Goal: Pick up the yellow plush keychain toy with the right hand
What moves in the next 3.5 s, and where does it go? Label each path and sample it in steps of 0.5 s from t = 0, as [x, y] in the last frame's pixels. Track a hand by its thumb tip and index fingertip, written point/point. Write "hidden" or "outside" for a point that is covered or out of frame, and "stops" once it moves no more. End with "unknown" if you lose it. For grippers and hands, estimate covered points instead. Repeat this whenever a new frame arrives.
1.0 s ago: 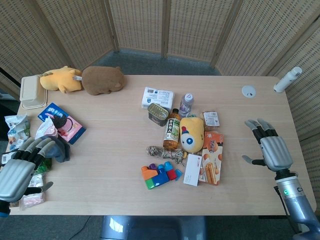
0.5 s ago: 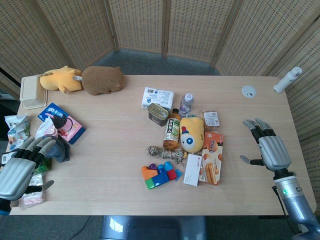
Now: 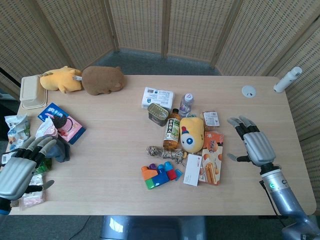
yellow plush keychain toy: [191, 134] [191, 134] [191, 135] [191, 135] [192, 135] [195, 135] [203, 120] [209, 110]
right robot hand: [227, 154]/[227, 120] [197, 153]/[194, 120] [186, 150]/[181, 119] [186, 147]/[182, 118] [185, 145]/[183, 119] [189, 141]/[188, 118] [197, 128]/[197, 102] [203, 119]/[204, 90]

